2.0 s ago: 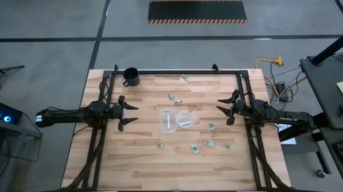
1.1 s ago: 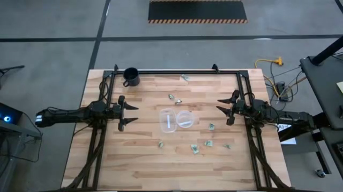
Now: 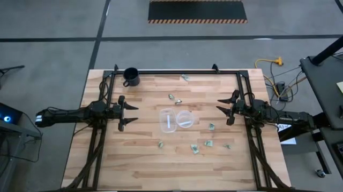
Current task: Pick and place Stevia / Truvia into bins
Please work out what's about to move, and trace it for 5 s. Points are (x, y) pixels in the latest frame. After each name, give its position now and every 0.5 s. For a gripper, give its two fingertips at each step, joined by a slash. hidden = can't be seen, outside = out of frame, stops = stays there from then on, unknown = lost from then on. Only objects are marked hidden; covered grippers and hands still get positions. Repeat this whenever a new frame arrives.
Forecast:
robot's right gripper: (216, 106)/(217, 101) (216, 106)/(217, 101) (216, 106)/(217, 101) (216, 106)/(217, 101) (216, 106)/(217, 101) (216, 106)/(217, 101) (217, 105)/(218, 100) (217, 105)/(218, 100) (223, 109)/(222, 104) (228, 114)/(225, 109) (226, 119)/(222, 113)

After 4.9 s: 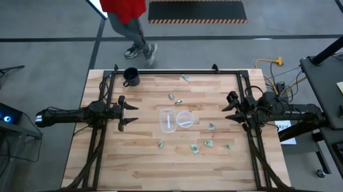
robot's right gripper: (225, 117)/(222, 111) (229, 116)/(225, 111) (220, 111)/(219, 107) (217, 117)/(218, 113) (232, 123)/(236, 119) (234, 133)/(237, 129) (232, 136)/(235, 131) (230, 143)/(231, 137) (230, 149)/(230, 143) stops

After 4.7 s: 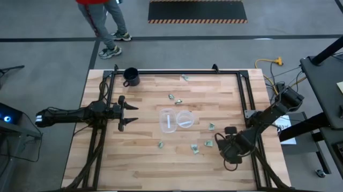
green sweetener packet: hidden hidden hidden hidden (208, 124) (202, 121) (194, 118) (186, 114) stops
robot's right gripper: (229, 149)/(228, 144) (228, 149)/(227, 144) (228, 148)/(228, 147) (220, 140)/(220, 140) (209, 124)/(209, 124) (204, 122)/(204, 122) (198, 111)/(198, 111) (185, 114)/(185, 114) stops

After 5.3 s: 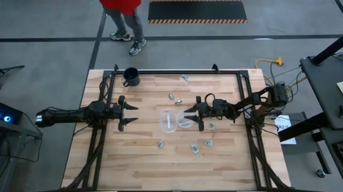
green sweetener packet: (212, 127) (212, 127) (212, 127) hidden (212, 127) (212, 127) (212, 127) (211, 126) (207, 125) (196, 122) (188, 120)
robot's right gripper: (184, 116)/(183, 112) (184, 118)/(183, 110) (185, 121)/(184, 114) (197, 125)/(197, 118) (207, 128)/(208, 122) (211, 129)/(212, 122) (212, 130)/(213, 124) (212, 127)/(213, 124) (207, 126)/(207, 126) (195, 124)/(195, 124) (188, 121)/(188, 121)

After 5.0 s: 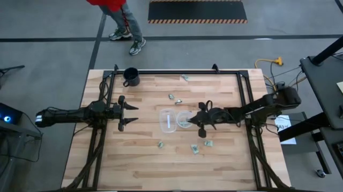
robot's right gripper: (187, 121)/(187, 121) (184, 119)/(184, 119) (184, 119)/(184, 119) (184, 121)/(184, 118) (184, 123)/(184, 116) (185, 128)/(185, 121) (191, 134)/(190, 128) (194, 139)/(193, 132) (200, 147)/(199, 140) (205, 145)/(204, 139) (207, 145)/(207, 139)

